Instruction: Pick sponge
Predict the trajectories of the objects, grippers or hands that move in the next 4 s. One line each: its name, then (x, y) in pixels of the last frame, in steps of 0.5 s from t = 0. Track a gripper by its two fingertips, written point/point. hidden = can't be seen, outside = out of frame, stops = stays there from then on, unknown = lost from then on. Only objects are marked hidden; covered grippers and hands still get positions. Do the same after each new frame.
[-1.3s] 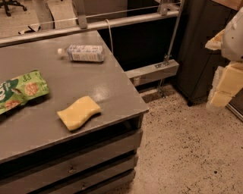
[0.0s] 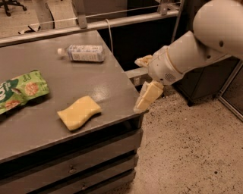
yellow sponge: (79, 113) (79, 113) (79, 113) (79, 113) (79, 113) (79, 113) (83, 106) (89, 96) (100, 80)
robot gripper: (136, 62)/(137, 111) (117, 64)/(116, 109) (103, 68)/(101, 114) (93, 75)/(92, 120) (89, 84)/(88, 122) (85, 93)/(85, 124) (88, 91)/(88, 117) (94, 83)/(94, 105) (105, 68)/(106, 88)

